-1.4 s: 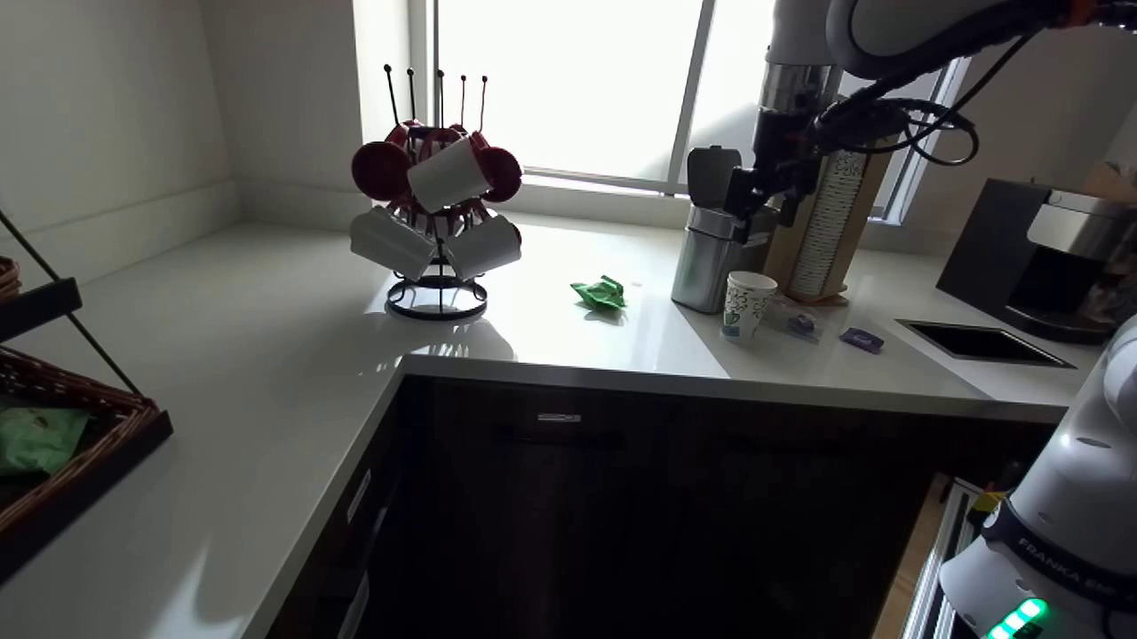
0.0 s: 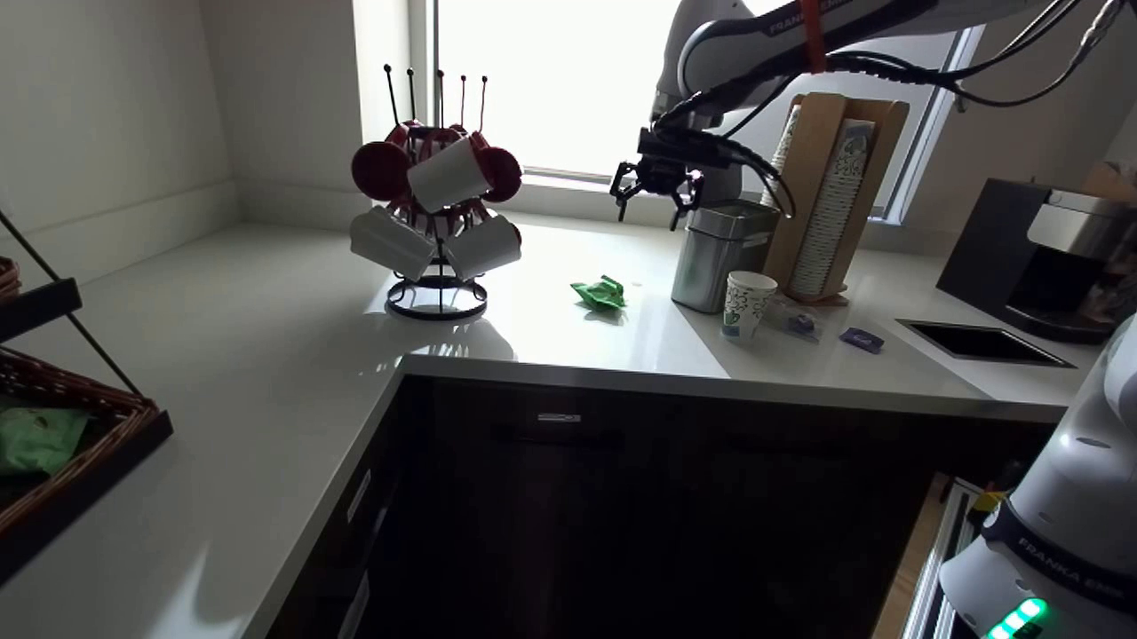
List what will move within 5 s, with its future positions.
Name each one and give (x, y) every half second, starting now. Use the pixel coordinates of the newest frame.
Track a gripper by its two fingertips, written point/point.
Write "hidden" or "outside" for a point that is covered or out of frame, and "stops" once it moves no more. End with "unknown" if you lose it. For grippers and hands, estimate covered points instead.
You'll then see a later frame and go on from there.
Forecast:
green tea packet: (597, 291) (597, 291) (597, 291) (597, 291) (597, 291) (597, 291) (596, 290) (595, 288) (602, 280) (612, 270) (637, 256)
gripper: (670, 228)/(624, 219) (647, 256)/(604, 244) (648, 255)/(606, 243) (641, 269)/(600, 259) (625, 281)/(585, 272) (619, 296)/(580, 289) (611, 296)/(580, 290) (596, 295)/(585, 293) (597, 298)/(597, 298) (606, 282)/(606, 282) (632, 267)/(632, 267)

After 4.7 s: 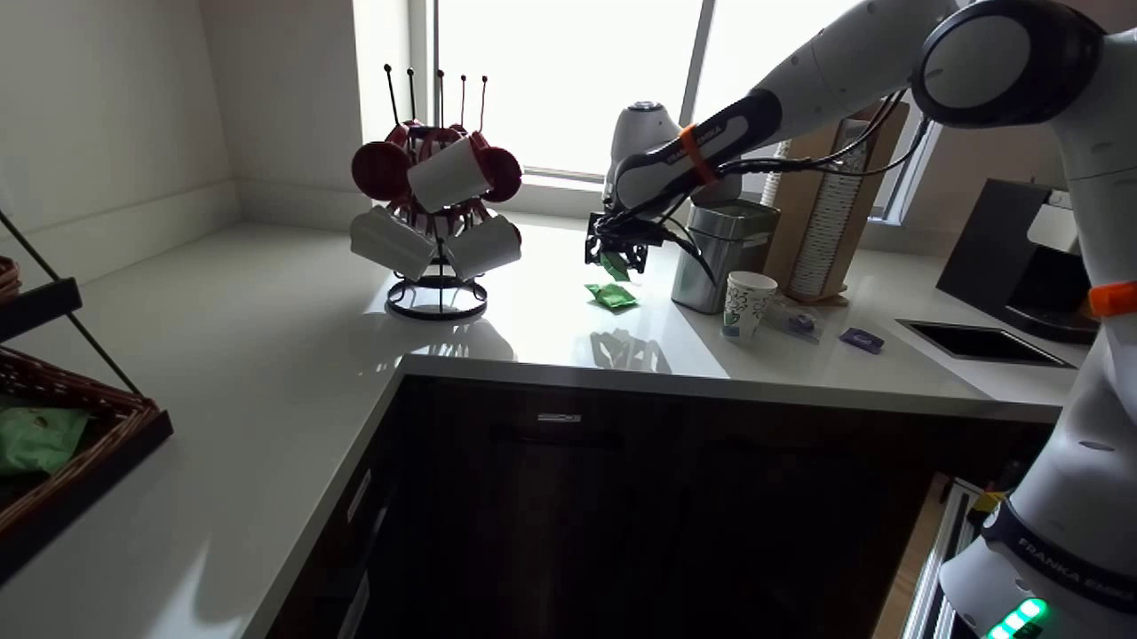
green tea packet: (615, 266) (652, 251) (692, 246) (722, 247) (746, 251) (770, 255) (767, 271) stops
gripper: (611, 277)/(611, 277) (646, 263)/(646, 263) (685, 257)/(685, 257) (715, 263)/(715, 263) (749, 268)/(749, 268) (759, 270)/(758, 270) (771, 269)/(745, 272) (778, 263)/(736, 269) (771, 257)/(728, 259) (753, 247)/(710, 244) (701, 252)/(658, 245)

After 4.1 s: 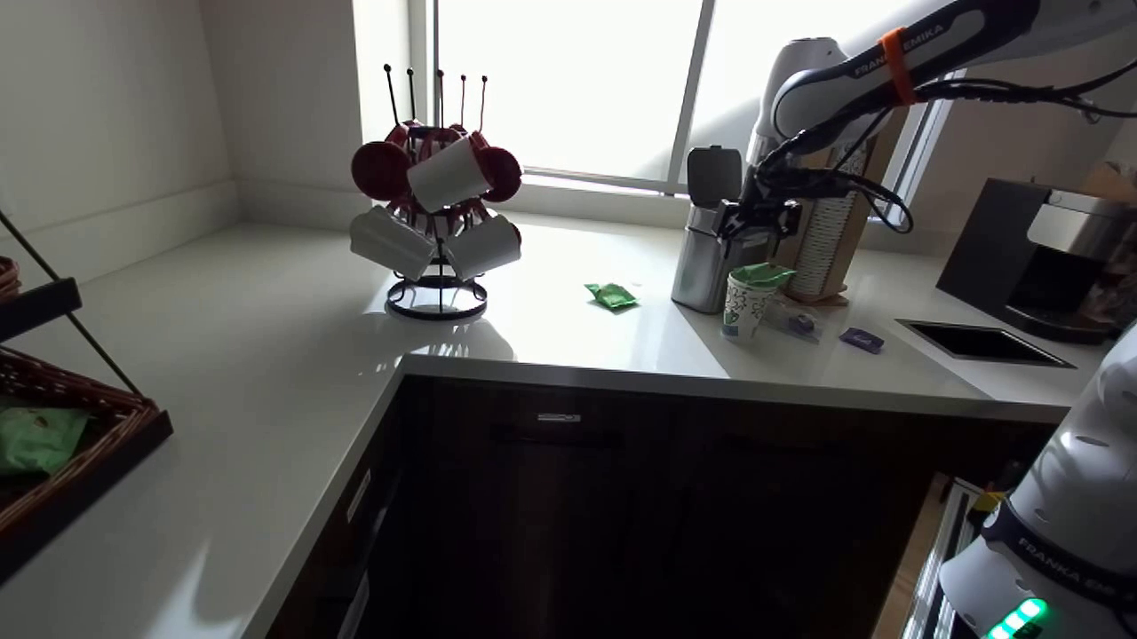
green tea packet: (611, 296) (611, 296) (611, 296) (610, 296) (606, 294) (603, 293) (603, 283) (631, 264) (673, 252) (717, 248) (747, 251)
gripper: (769, 256)/(726, 257) (749, 245)/(705, 242) (692, 256)/(650, 248) (645, 275)/(607, 267) (622, 286)/(585, 276) (605, 288)/(585, 283) (600, 280)/(590, 277) (626, 259)/(616, 257) (676, 236)/(665, 234) (721, 235)/(709, 235) (744, 250)/(732, 251)

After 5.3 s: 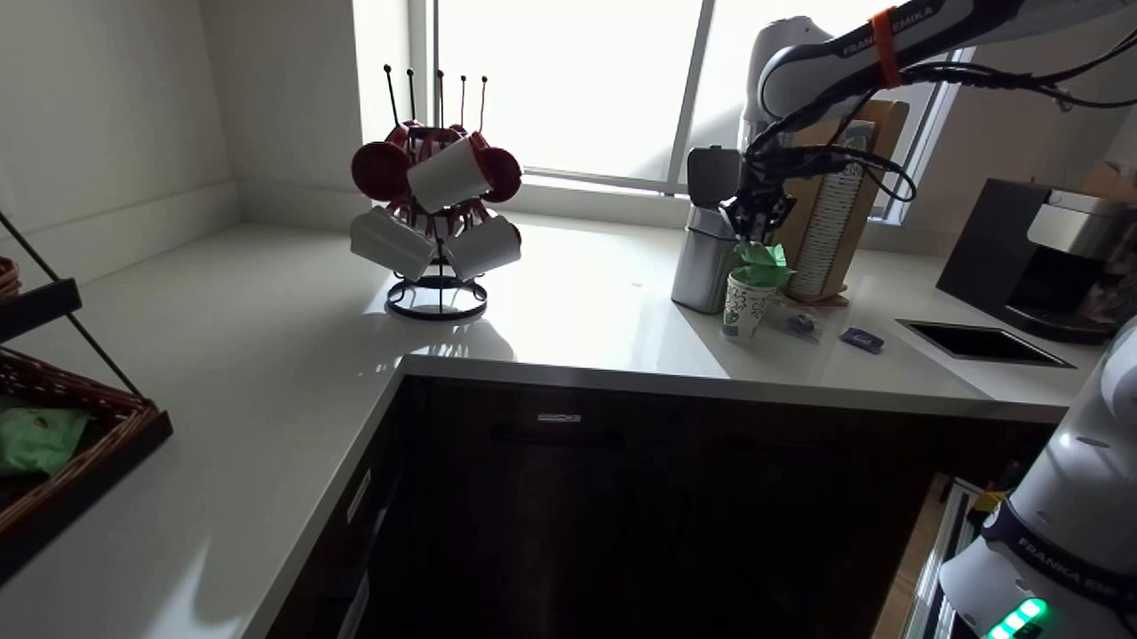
green tea packet: (764, 275) (777, 278) (789, 281) (801, 284) (792, 279) (796, 281) (829, 326) (844, 351) stops
green tea packet: (760, 256) (769, 262) (779, 268) (786, 273) (773, 270) (752, 261) (735, 244) (749, 251) (780, 273) (834, 290) (888, 311)
patterned paper cup: (746, 305) (750, 305) (755, 305) (758, 305) (754, 307) (756, 306) (780, 322) (792, 332) stops
gripper: (758, 250)/(746, 252) (775, 256)/(763, 258) (780, 265)/(768, 267) (780, 269)/(767, 270) (770, 266)/(757, 266) (747, 259)/(735, 259) (728, 235)/(715, 234) (728, 237)/(716, 236) (769, 266)/(756, 266) (830, 286)/(816, 284) (887, 309)/(872, 308)

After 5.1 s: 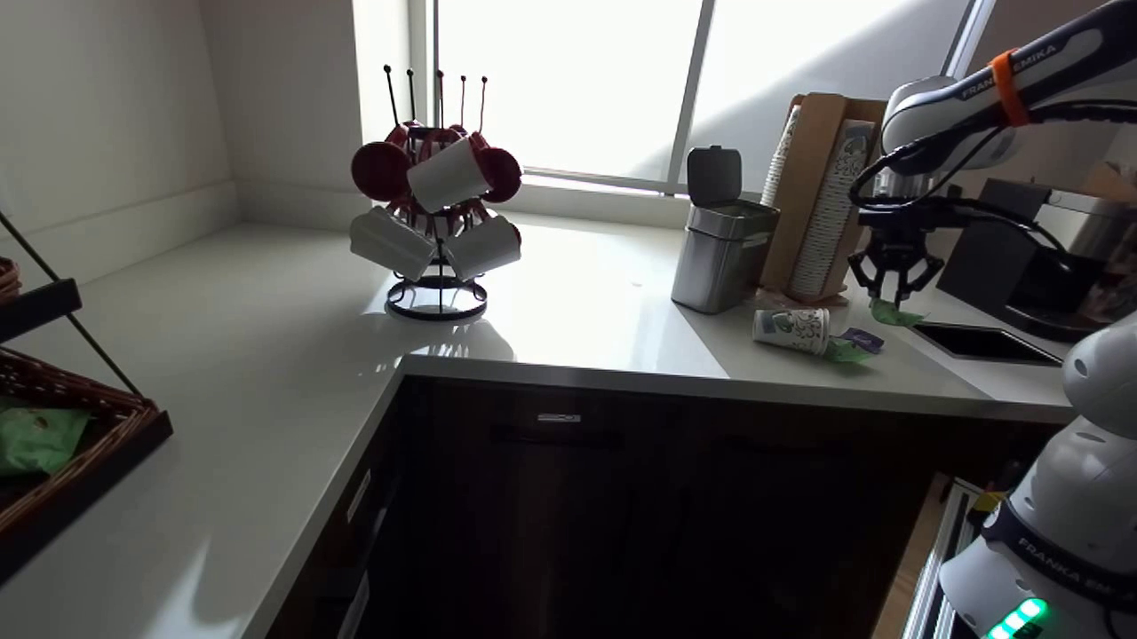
green tea packet: (895, 314) (905, 331) (888, 332) (869, 332) (849, 330) (829, 327) (803, 314) (773, 295) (749, 278) (728, 261) (719, 244)
patterned paper cup: (792, 328) (792, 328) (792, 328) (792, 328) (785, 326) (779, 324) (766, 317) (749, 309) (732, 304) (715, 301) (708, 305)
gripper: (893, 313)/(877, 311) (906, 330)/(890, 329) (883, 327)/(868, 326) (878, 324)/(864, 324) (852, 318)/(840, 317) (828, 315)/(817, 312) (807, 313)/(797, 308) (773, 298)/(765, 292) (748, 279)/(740, 272) (734, 261)/(725, 255) (720, 239)/(710, 233)

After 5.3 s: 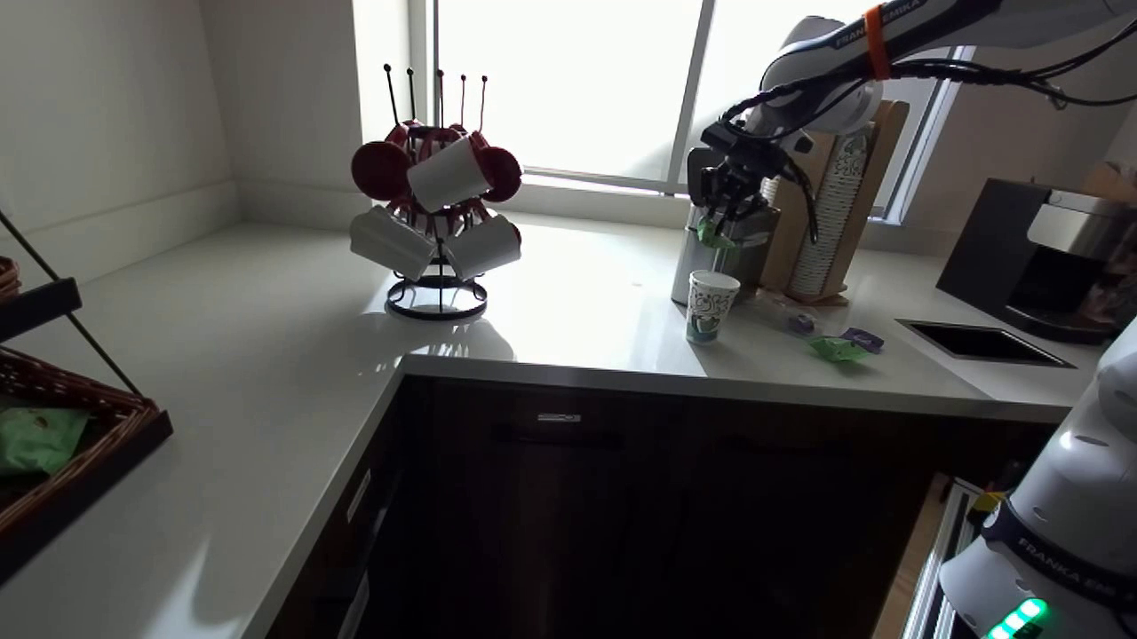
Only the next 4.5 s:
green tea packet: (716, 236) (709, 246) (706, 256) (703, 266) (700, 268) (706, 262) (715, 261) (720, 270) stops
gripper: (717, 234)/(707, 227) (709, 243)/(698, 238) (708, 251)/(695, 247) (702, 264)/(690, 261) (696, 263)/(684, 259) (704, 255)/(692, 251) (716, 253)/(703, 250) (719, 265)/(706, 264) (716, 271)/(703, 269) (726, 270)/(700, 268)

